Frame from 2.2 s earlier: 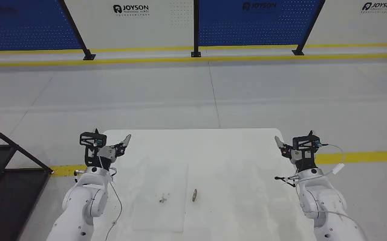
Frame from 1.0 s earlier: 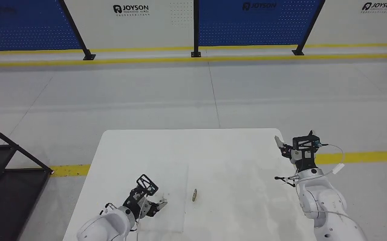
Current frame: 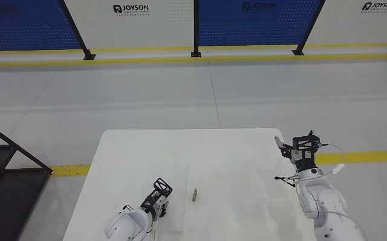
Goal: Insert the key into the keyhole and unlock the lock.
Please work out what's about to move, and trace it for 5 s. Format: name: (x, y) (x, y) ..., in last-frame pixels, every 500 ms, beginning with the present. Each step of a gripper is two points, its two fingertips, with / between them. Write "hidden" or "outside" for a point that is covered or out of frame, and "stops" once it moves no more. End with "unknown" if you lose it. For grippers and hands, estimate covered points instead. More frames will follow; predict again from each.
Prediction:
small silver key: hidden hidden hidden hidden (157, 182) (150, 175) (145, 171) stops
robot's left gripper: (158, 194)/(169, 205) (160, 195)/(167, 201) (161, 196)/(165, 199) (162, 196)/(163, 196) (159, 190)/(159, 190) (145, 171)/(146, 171) stops
robot's right gripper: (272, 138)/(310, 133) (272, 138)/(310, 133) (272, 138)/(310, 133) (272, 138)/(310, 133) (272, 138)/(310, 133) (270, 139)/(308, 133) (210, 202)/(237, 178) (186, 208)/(212, 187) (186, 201)/(200, 190) (189, 197)/(195, 192) (192, 190)/(193, 189)

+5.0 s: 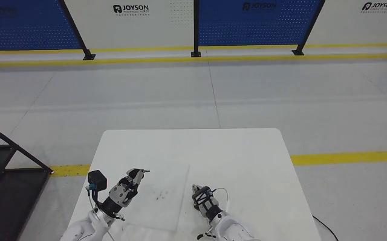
small silver key: (145, 171) (148, 169) (164, 172) (169, 172) (172, 172) (178, 174) (182, 175) (182, 174) (183, 174) stops
brass padlock: (195, 190) (206, 174) (207, 171) (207, 171) (203, 169) (199, 170) (197, 172) (195, 172) stops
robot's left gripper: (143, 170)/(143, 171) (146, 168)/(146, 169) (160, 171)/(160, 172) (164, 172)/(164, 172) (164, 172)/(164, 172) (175, 174)/(175, 174) (176, 174)/(176, 175) (177, 174)/(177, 174) (177, 173)/(177, 173) (181, 174)/(181, 174) (179, 171)/(179, 182)
robot's right gripper: (192, 190)/(193, 189) (203, 174)/(203, 173) (205, 169)/(205, 169) (205, 170)/(205, 169) (204, 165)/(204, 164) (195, 170)/(195, 169) (194, 171)/(194, 170) (194, 170)/(194, 170) (192, 172)/(192, 172) (189, 174)/(190, 173) (193, 172)/(193, 171)

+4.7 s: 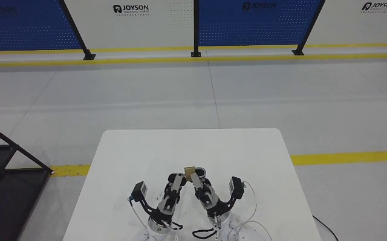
small silver key: (185, 175) (185, 177) (186, 179) (186, 180) (185, 181) (185, 182) (185, 182) (185, 183) (186, 184) stops
brass padlock: (193, 174) (194, 175) (194, 176) (194, 177) (194, 177) (193, 178) (191, 179) (192, 178) (193, 180) stops
robot's left gripper: (180, 173)/(180, 175) (178, 171)/(178, 181) (180, 177)/(181, 184) (180, 180)/(180, 181) (181, 182)/(181, 182) (181, 181)/(182, 187) (181, 182)/(182, 188) (182, 184)/(182, 185) (184, 186)/(184, 186) (185, 188)/(185, 189) (187, 190)/(187, 190)
robot's right gripper: (191, 173)/(191, 172) (195, 172)/(195, 171) (193, 175)/(193, 174) (192, 176)/(192, 175) (190, 178)/(190, 177) (191, 177)/(191, 177) (189, 179)/(189, 178) stops

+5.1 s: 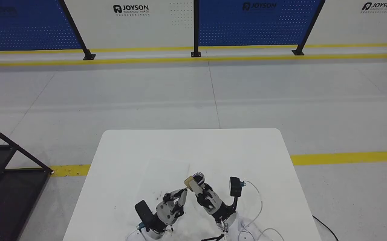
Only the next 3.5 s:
small silver key: (187, 187) (188, 187) (188, 187) (185, 189) (178, 194) (171, 199) stops
brass padlock: (193, 181) (194, 182) (194, 182) (191, 183) (182, 186) (173, 190) stops
robot's left gripper: (187, 190)/(187, 190) (187, 190)/(187, 191) (188, 192)/(189, 192) (180, 186)/(190, 196) (146, 177)/(171, 204) (119, 182)/(144, 202) stops
robot's right gripper: (189, 180)/(189, 179) (189, 180)/(190, 179) (190, 180)/(190, 179) (191, 179)/(191, 179) (183, 179)/(183, 179) (162, 194)/(163, 193) (156, 197)/(179, 185) (178, 193)/(206, 172)

